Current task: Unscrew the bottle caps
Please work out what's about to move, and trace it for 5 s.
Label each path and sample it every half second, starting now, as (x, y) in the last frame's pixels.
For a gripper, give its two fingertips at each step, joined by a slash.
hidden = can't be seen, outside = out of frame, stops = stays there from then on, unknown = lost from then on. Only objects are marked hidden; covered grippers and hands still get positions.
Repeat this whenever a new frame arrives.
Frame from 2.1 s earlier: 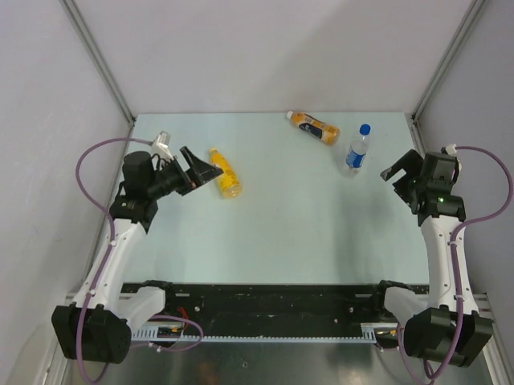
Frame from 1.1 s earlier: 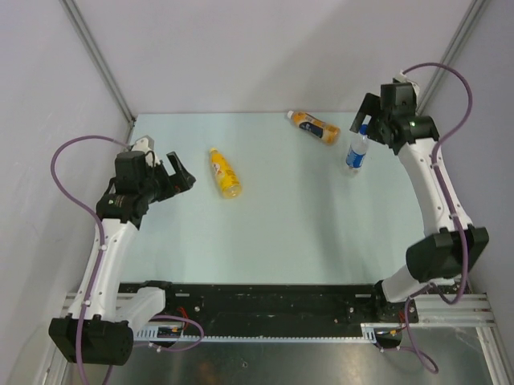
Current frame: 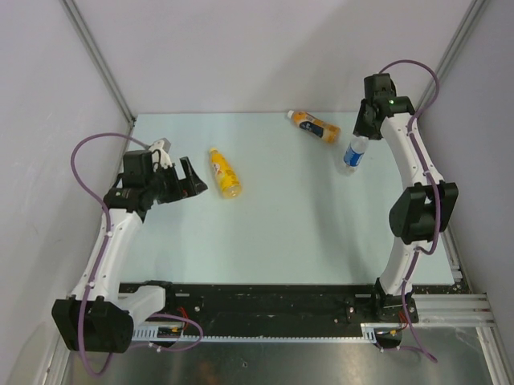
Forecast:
clear water bottle with blue label: (354, 153) (333, 163) (291, 199) (279, 200) (270, 204) (269, 199) (271, 195) (271, 190) (261, 180) (262, 176) (269, 174)
blue bottle cap: hidden hidden hidden (309, 173) (297, 176) (297, 172) (299, 167) (299, 164) (285, 153) (284, 147) (293, 149)
robot's left gripper: (182, 193)/(205, 186) (194, 185)/(219, 184) (239, 193)/(261, 206) (240, 199)/(259, 217) (247, 204)/(263, 223) (249, 208)/(264, 226) (252, 211)/(261, 222) (250, 206)/(260, 218) (238, 198)/(251, 209) (234, 195)/(249, 207) (236, 189)/(252, 201)
robot's right gripper: (360, 135)/(369, 137) (342, 143)/(352, 144) (311, 180)/(318, 181) (302, 182)/(308, 183) (291, 185)/(296, 187) (292, 181)/(296, 183) (295, 175)/(299, 177) (304, 161)/(314, 169) (313, 146)/(330, 156) (302, 147)/(320, 156) (300, 145)/(315, 153)

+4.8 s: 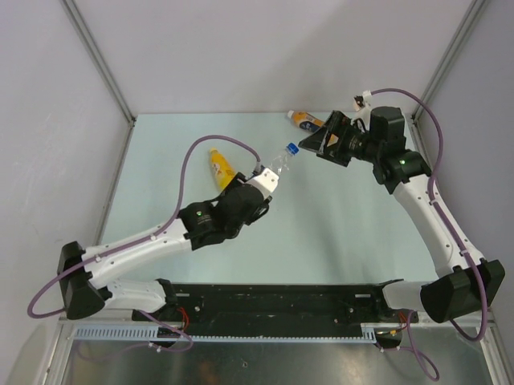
clear water bottle with blue label: (270, 175) (268, 172) (269, 173) (270, 172) (271, 173) (280, 173) (287, 185) (286, 215) (288, 218) (288, 211) (287, 197)
blue bottle cap: (292, 148) (296, 150) (296, 152) (298, 152) (299, 151) (306, 148) (311, 149) (315, 179) (317, 183) (317, 178) (315, 166)
robot's left gripper: (236, 190)/(252, 202) (237, 189)/(252, 201) (237, 190)/(252, 202) (238, 189)/(253, 201) (239, 190)/(254, 202) (250, 191)/(266, 203) (266, 201)/(280, 217) (274, 231)/(279, 252) (278, 237)/(280, 259) (281, 221)/(286, 243) (278, 211)/(286, 232)
robot's right gripper: (300, 144)/(317, 153) (296, 146)/(307, 153) (293, 142)/(301, 149) (291, 147)/(296, 151) (292, 147)/(297, 151) (300, 142)/(305, 145) (305, 145)/(309, 142) (309, 181)/(307, 171) (311, 190)/(309, 178) (314, 180)/(313, 149) (314, 164)/(316, 138)

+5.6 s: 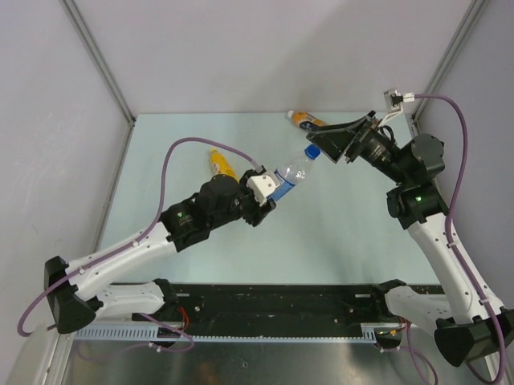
clear water bottle with blue label: (285, 180) (283, 155) (279, 151) (268, 144) (273, 150) (282, 161) (277, 164) (274, 163) (277, 166) stops
blue bottle cap: (312, 152) (307, 121) (299, 118) (285, 108) (291, 113) (302, 128) (295, 134) (295, 135) (298, 141) (298, 143) hidden
robot's left gripper: (263, 189)/(275, 205) (264, 169)/(277, 182) (260, 169)/(272, 181) (256, 166)/(268, 176) (253, 165)/(265, 175) (265, 183)/(277, 195) (252, 184)/(266, 195) (248, 183)/(263, 195) (248, 185)/(262, 197) stops
robot's right gripper: (309, 133)/(320, 127) (319, 132)/(334, 138) (326, 154)/(344, 164) (335, 176)/(355, 183) (324, 173)/(345, 180) (323, 169)/(344, 174) (309, 166)/(330, 171) (299, 157)/(319, 162) (301, 146)/(320, 153) (295, 142)/(308, 149) (293, 138)/(302, 143)

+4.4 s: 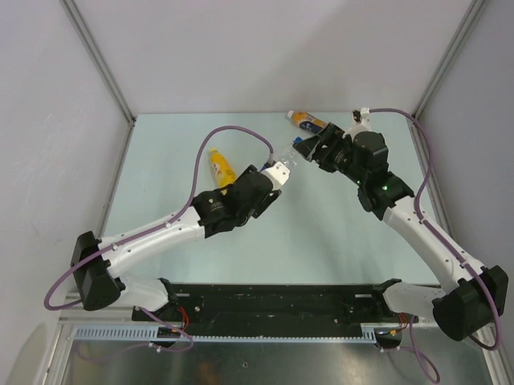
clear water bottle with blue label: (277, 167) (278, 168) (279, 168) (282, 172) (283, 198) (284, 217) (286, 224) (289, 216) (283, 190) (267, 174) (259, 168)
blue bottle cap: (298, 143) hidden (300, 145) hidden hidden (310, 184) (313, 199) (317, 196) (308, 168) (294, 152) (284, 146)
robot's left gripper: (246, 185)/(260, 198) (248, 186)/(262, 199) (248, 186)/(262, 199) (251, 188)/(265, 201) (266, 200)/(277, 217) (276, 235)/(276, 255) (280, 231)/(280, 252) (278, 222)/(281, 242) (259, 199)/(270, 215) (237, 185)/(251, 197) (227, 180)/(241, 192)
robot's right gripper: (295, 144)/(309, 151) (293, 138)/(303, 144) (295, 138)/(300, 141) (297, 140)/(303, 142) (300, 152)/(305, 148) (297, 194)/(296, 183) (303, 200)/(301, 172) (317, 187)/(324, 155) (310, 149)/(326, 143) (293, 146)/(309, 150) (279, 147)/(292, 151)

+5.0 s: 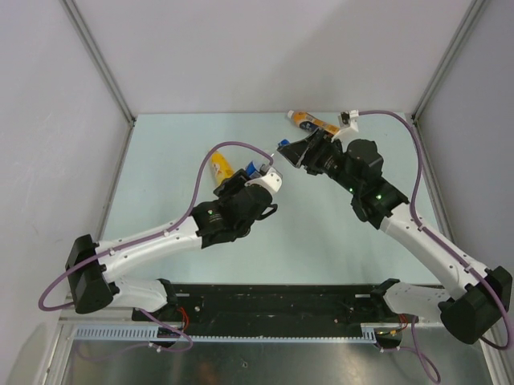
clear water bottle with blue label: (259, 168) (259, 168) (261, 169) (264, 171) (267, 174) (272, 195) (277, 226) (279, 233) (281, 229) (285, 206) (270, 179)
blue bottle cap: (284, 145) hidden hidden hidden (294, 156) (299, 173) (307, 201) (311, 206) (314, 206) (315, 182) (295, 157)
robot's left gripper: (227, 180)/(241, 191) (228, 181)/(242, 192) (231, 183)/(244, 194) (232, 183)/(245, 194) (239, 185)/(252, 197) (257, 204)/(266, 221) (270, 241)/(270, 261) (273, 240)/(272, 260) (275, 233)/(275, 253) (267, 212)/(273, 230) (243, 190)/(254, 203)
robot's right gripper: (279, 148)/(291, 152) (278, 144)/(289, 148) (279, 142)/(288, 145) (283, 141)/(288, 143) (287, 144)/(292, 145) (288, 163)/(291, 157) (295, 205)/(294, 194) (297, 206)/(297, 181) (299, 206)/(304, 169) (296, 184)/(306, 156) (294, 149)/(313, 148)

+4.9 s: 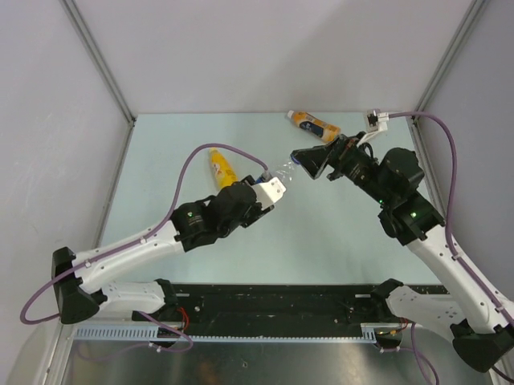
clear water bottle with blue label: (271, 180) (261, 171) (258, 171) (259, 171) (263, 176) (269, 195) (273, 226) (275, 243) (281, 243) (282, 245) (275, 265)
blue bottle cap: (296, 158) (287, 150) (284, 149) (286, 150) (289, 154) (296, 169) (306, 199) (313, 222) (322, 227) (324, 231) (326, 234)
robot's left gripper: (246, 191)/(257, 205) (230, 184)/(241, 195) (228, 183)/(240, 194) (229, 183)/(241, 195) (235, 186)/(247, 199) (252, 203)/(261, 219) (265, 240)/(265, 260) (266, 251)/(262, 271) (270, 247)/(265, 267) (270, 249)/(264, 269) (270, 275)/(258, 292)
robot's right gripper: (294, 151)/(313, 147) (284, 146)/(303, 152) (278, 141)/(290, 148) (281, 143)/(285, 145) (283, 145)/(287, 146) (290, 160)/(293, 156) (299, 206)/(297, 195) (306, 225)/(303, 213) (315, 229)/(312, 216) (316, 231)/(314, 219) (317, 239)/(312, 226)

